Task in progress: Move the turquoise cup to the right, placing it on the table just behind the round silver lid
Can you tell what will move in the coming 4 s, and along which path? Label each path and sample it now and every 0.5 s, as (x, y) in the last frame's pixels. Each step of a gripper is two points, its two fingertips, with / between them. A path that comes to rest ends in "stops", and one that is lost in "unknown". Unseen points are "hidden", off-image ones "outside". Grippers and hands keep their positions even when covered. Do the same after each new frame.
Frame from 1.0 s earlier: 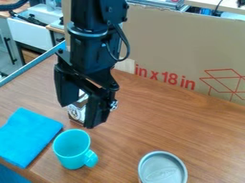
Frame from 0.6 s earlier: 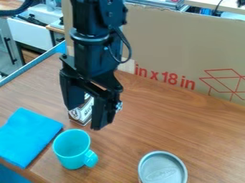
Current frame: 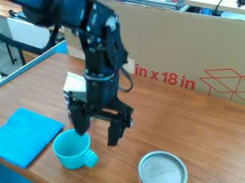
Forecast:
turquoise cup: (74, 149) (74, 149) (74, 149) (73, 147) (88, 139) (125, 122) (154, 119) (156, 127) (152, 130)
black robot gripper: (81, 134)/(112, 145) (74, 145)/(105, 154) (72, 150)/(103, 159) (78, 148)/(95, 153) (96, 140)/(104, 144) (133, 125)/(141, 129) (161, 123)/(167, 128) (163, 133)/(170, 137) (158, 135)/(167, 140)

